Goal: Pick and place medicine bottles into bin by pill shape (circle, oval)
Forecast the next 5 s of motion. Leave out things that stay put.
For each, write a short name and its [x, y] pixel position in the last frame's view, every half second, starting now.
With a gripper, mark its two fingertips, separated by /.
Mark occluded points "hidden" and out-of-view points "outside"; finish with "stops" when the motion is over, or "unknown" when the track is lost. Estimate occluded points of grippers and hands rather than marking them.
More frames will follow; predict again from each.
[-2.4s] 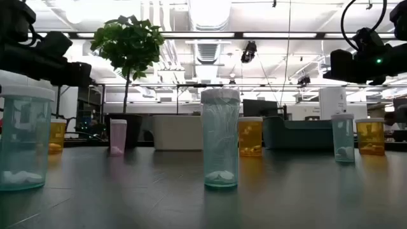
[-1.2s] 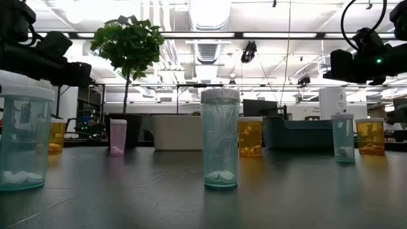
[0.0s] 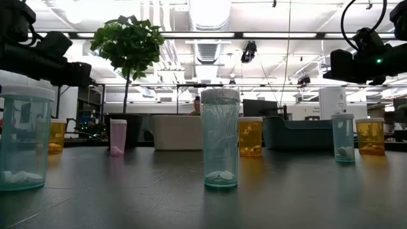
left gripper: [92, 82]/[89, 82] [92, 82]/[89, 82] [92, 82]/[89, 82] [94, 80]/[91, 80] [95, 78]/[94, 79] [98, 61]/[97, 62] [102, 21]/[101, 22] [125, 4]/[124, 5] [156, 19]/[155, 21] [171, 42]/[170, 44] [174, 53]/[173, 54]
right gripper: [323, 76]/[325, 76] [323, 76]/[325, 76] [323, 76]/[325, 76] [320, 74]/[321, 74] [316, 71]/[317, 72] [311, 57]/[312, 58] [303, 23]/[303, 24] [285, 16]/[286, 18] [265, 24]/[266, 26] [249, 40]/[250, 42] [237, 62]/[240, 64]

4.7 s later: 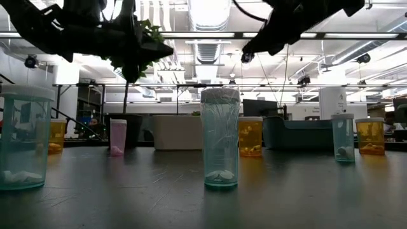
amber pill bottle: [250, 137] [250, 137] [250, 137] [250, 137] [250, 135] [250, 128] [250, 120] [260, 122] [270, 125] [279, 127] hidden
right gripper: [242, 50]/[244, 52] [234, 71]/[236, 73] [238, 90]/[241, 90] [252, 113]/[246, 110] [252, 125]/[247, 121] [250, 118]/[246, 114] [247, 111]/[245, 107] [258, 114]/[258, 111] [268, 117]/[270, 115] [277, 120]/[281, 118] [276, 124]/[281, 122]

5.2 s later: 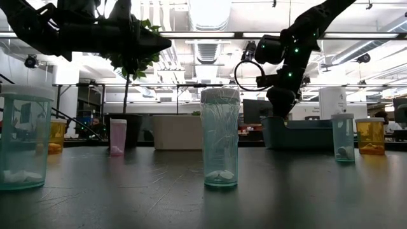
pink pill bottle: [118, 137] [118, 137] [118, 137] [118, 137] [118, 137] [118, 137] [118, 137] [118, 137] [134, 124] [150, 110] [167, 96]
left gripper: [172, 43]/[170, 44] [172, 42]/[170, 43] [172, 29]/[171, 30] [161, 34]/[161, 35] [141, 57]/[142, 57] [121, 79]/[124, 79] [112, 99]/[122, 98] [111, 116]/[132, 115] [127, 107]/[146, 105] [144, 97]/[160, 95] [161, 87]/[174, 85]
right gripper: [276, 125]/[281, 124] [271, 96]/[277, 96] [272, 65]/[273, 62] [275, 49]/[273, 44] [276, 39]/[276, 36] [277, 30]/[278, 28] stops

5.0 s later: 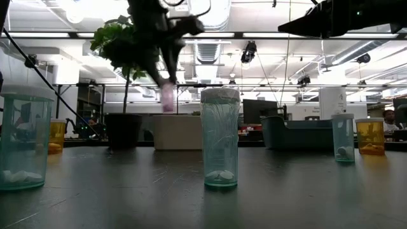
pink pill bottle: [167, 96] [181, 93] [178, 111] hidden hidden hidden hidden hidden hidden hidden hidden
left gripper: [161, 87]/[174, 85] [175, 86]/[187, 83] [174, 105]/[184, 105] [173, 118]/[183, 118] [165, 122]/[176, 122] [162, 125]/[174, 124] [163, 123]/[175, 123] [168, 107]/[177, 106] [188, 66]/[194, 64] [201, 27]/[205, 25] [185, 17]/[188, 12]
right gripper: [278, 29]/[279, 27] [278, 29]/[279, 27] [278, 30]/[279, 28] [278, 31]/[279, 29] [278, 32]/[279, 30] [278, 32]/[279, 30] [278, 32]/[279, 30] [278, 32]/[279, 30] [279, 35]/[279, 33] [280, 43]/[280, 41] [280, 25]/[282, 15]

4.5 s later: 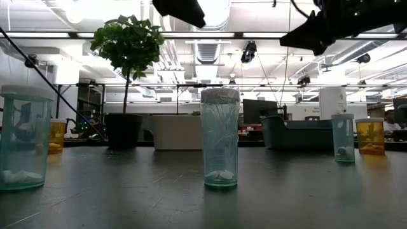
amber pill bottle: [370, 136] [370, 136] [370, 136] [370, 136] [370, 136] [370, 136] [370, 136] [367, 133] [362, 127] [357, 122] [326, 106]
left gripper: [201, 27]/[205, 25] [185, 17]/[188, 12] [173, 16]/[176, 11] [161, 15]/[163, 10] [158, 18]/[159, 14] stops
right gripper: [280, 43]/[280, 41] [280, 25]/[282, 15] [324, 45]/[327, 40] [368, 66]/[372, 64] [372, 82]/[384, 83] [358, 101]/[381, 102] [357, 120]/[385, 119] [355, 123]/[383, 121] [350, 119]/[376, 116] [344, 115]/[370, 110] [315, 100]/[337, 96]

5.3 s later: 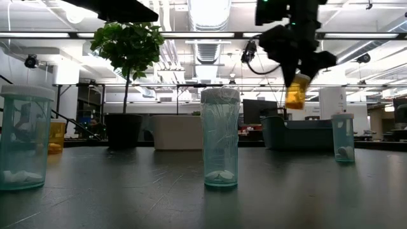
amber pill bottle: [297, 92] [289, 92] [300, 101] [313, 119] [321, 129] [320, 134] stops
left gripper: [157, 20]/[159, 16] [157, 20]/[159, 16] [157, 20]/[159, 16] [157, 20]/[159, 16] [157, 20]/[159, 16] [157, 20]/[159, 16] [157, 20]/[159, 16] [157, 20]/[159, 16] [157, 20]/[159, 16] [157, 18]/[159, 10] [158, 16]/[158, 4]
right gripper: [287, 87]/[307, 83] [280, 88]/[298, 85] [292, 99]/[307, 94] [306, 117]/[321, 112] [314, 126]/[328, 122] [313, 128]/[327, 125] [312, 123]/[323, 122] [304, 101]/[317, 101] [292, 74]/[302, 80] [282, 54]/[289, 50] [275, 39]/[278, 27]

